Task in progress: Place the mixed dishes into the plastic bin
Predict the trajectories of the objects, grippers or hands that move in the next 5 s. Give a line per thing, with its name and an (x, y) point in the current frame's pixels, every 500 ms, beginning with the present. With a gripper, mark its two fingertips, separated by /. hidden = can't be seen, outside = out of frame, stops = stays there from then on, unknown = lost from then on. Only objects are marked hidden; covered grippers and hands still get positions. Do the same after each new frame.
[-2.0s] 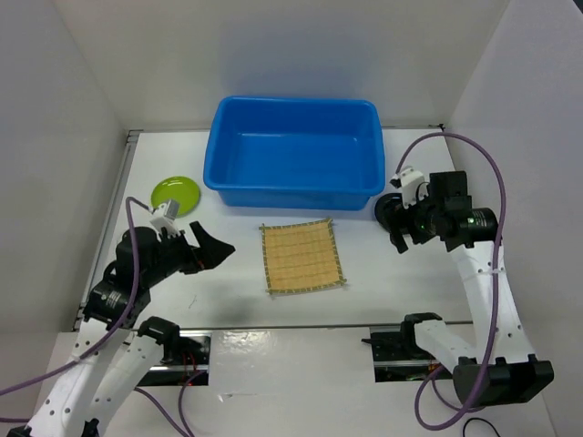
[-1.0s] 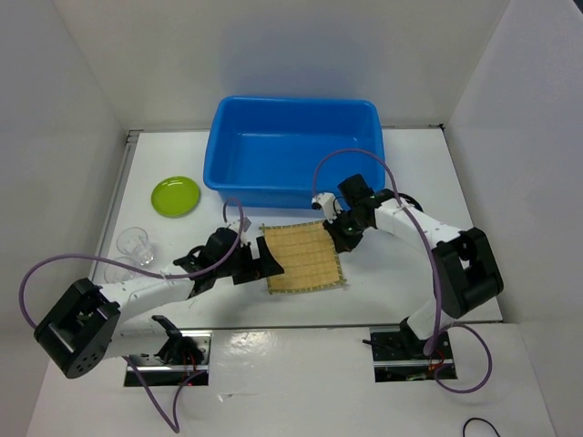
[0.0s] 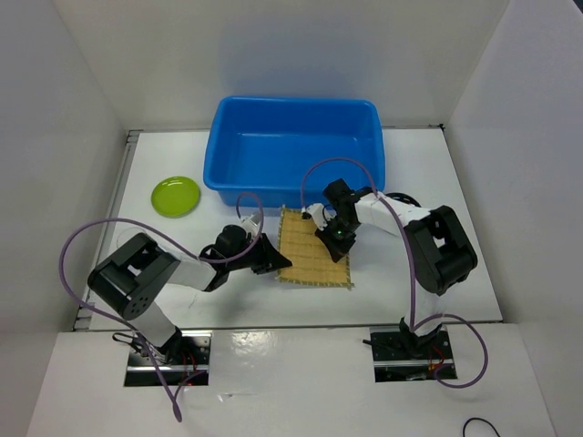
woven bamboo mat: (314, 249) (321, 253) (324, 274) (312, 211) (314, 156) (322, 145) (308, 155) (308, 162) stops
robot's left gripper: (289, 265)/(291, 264) (295, 270)/(298, 269) (294, 259)/(295, 259) (283, 181)/(284, 181) (277, 127)/(277, 125) (291, 153)/(291, 151) (282, 156)/(283, 150) (276, 171)/(288, 151) (210, 129)/(236, 115) (158, 156)/(181, 143) (133, 204)/(153, 184)
robot's right gripper: (333, 261)/(333, 261) (331, 263)/(331, 263) (398, 191)/(398, 191) (403, 192)/(403, 192) (407, 192)/(407, 192) (408, 192)/(408, 192) (409, 192)/(410, 191) (395, 197)/(428, 186) (395, 202)/(426, 197) (397, 202)/(428, 198) (392, 207)/(421, 203)

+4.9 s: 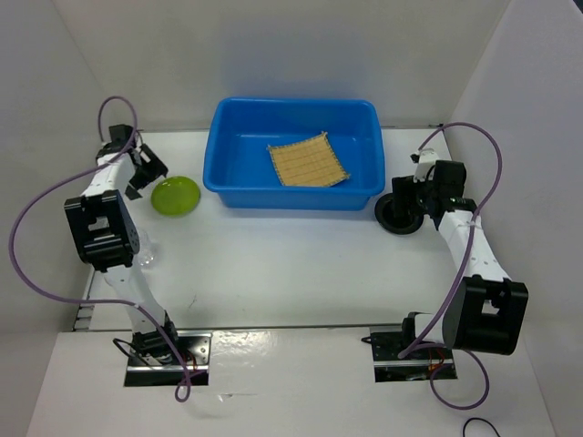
green plate: (176, 196) (176, 196) (176, 196) (176, 196) (181, 192) (160, 170) (186, 117) (288, 116) (316, 147) (317, 165) (317, 165)
robot's left gripper: (142, 195)/(163, 178) (140, 211)/(159, 191) (141, 206)/(160, 187) (151, 207)/(169, 189) (165, 202)/(167, 200) (145, 182)/(145, 182) (144, 135)/(144, 135) (277, 98)/(277, 98) (297, 159)/(297, 159) (291, 167)/(298, 158) (254, 121)/(280, 109)
robot's right gripper: (393, 205)/(422, 201) (391, 208)/(420, 203) (389, 210)/(417, 205) (388, 212)/(416, 207) (388, 213)/(416, 208) (390, 213)/(418, 208) (390, 214)/(418, 209) (393, 213)/(421, 209) (394, 212)/(421, 208) (402, 213)/(429, 211) (410, 228)/(436, 233)

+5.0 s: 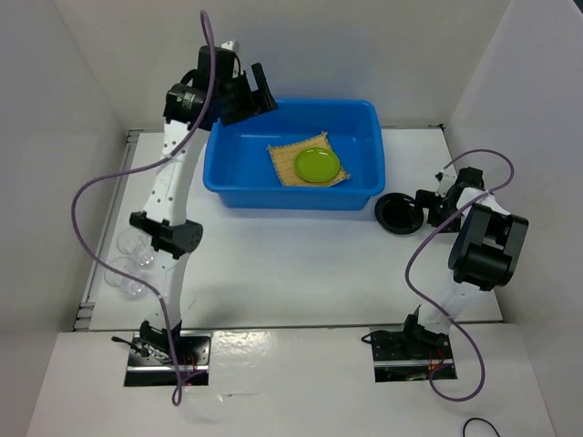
black plate: (399, 213) (401, 214) (401, 219) (424, 196) (405, 100) (329, 145) (316, 159) (313, 164) stops
robot's left gripper: (247, 117)/(275, 107) (182, 183)/(213, 181) (175, 199)/(202, 194) (174, 196)/(201, 190) (177, 198)/(200, 192) (177, 201)/(200, 195) (173, 203)/(198, 197) (164, 200)/(190, 192) (137, 213)/(153, 204) (139, 224)/(154, 216) (134, 221)/(151, 211)
robot's right gripper: (410, 226)/(436, 231) (419, 215)/(427, 217) (424, 220)/(424, 220) (451, 190)/(451, 190) (433, 85)/(433, 85) (340, 137)/(340, 137) (329, 144)/(329, 144) (332, 145)/(357, 136) (378, 214)/(407, 206) stops

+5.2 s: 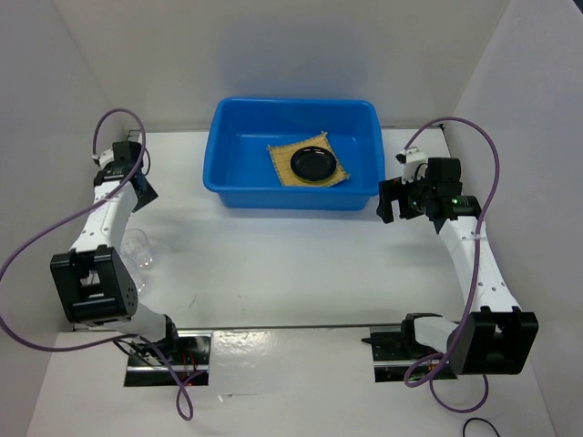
clear plastic cup: (136, 246) (136, 246) (136, 246) (136, 246) (139, 245) (146, 201) (156, 103) (246, 149) stops
robot's left gripper: (126, 214)/(144, 203) (135, 225)/(153, 215) (141, 230)/(158, 221) (130, 224)/(148, 212) (134, 235)/(157, 220) (148, 229)/(148, 229) (169, 77)/(169, 77) (258, 151)/(258, 151) (247, 147)/(257, 147) (195, 105)/(229, 97) (121, 242)/(141, 217)
robot's right gripper: (378, 211)/(406, 202) (377, 213)/(405, 205) (377, 213)/(405, 205) (377, 213)/(404, 206) (376, 215)/(403, 207) (376, 216)/(403, 208) (379, 218)/(405, 212) (389, 217)/(416, 213) (387, 222)/(413, 219) (386, 223)/(411, 219) (383, 222)/(408, 217)

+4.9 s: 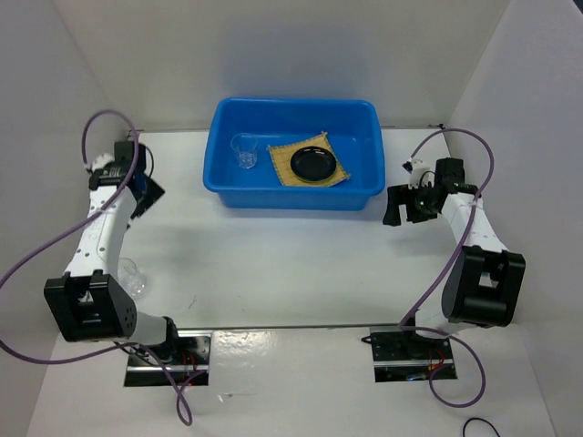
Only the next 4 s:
clear plastic cup: (125, 277) (125, 277) (126, 262) (137, 227) (235, 138) (244, 157) (244, 168) stops
robot's left gripper: (127, 223)/(150, 200) (102, 262)/(113, 233) (120, 270)/(131, 246) (139, 210)/(139, 210) (253, 132)/(253, 132) (256, 155)/(256, 155) (255, 169)/(255, 169) (237, 150)/(259, 148) (154, 189)/(190, 176)
robot's right gripper: (384, 221)/(409, 217) (382, 224)/(406, 220) (382, 225)/(405, 221) (382, 225)/(405, 221) (381, 226)/(405, 222) (381, 226)/(405, 222) (381, 226)/(405, 223) (388, 214)/(414, 207) (405, 198)/(438, 189)

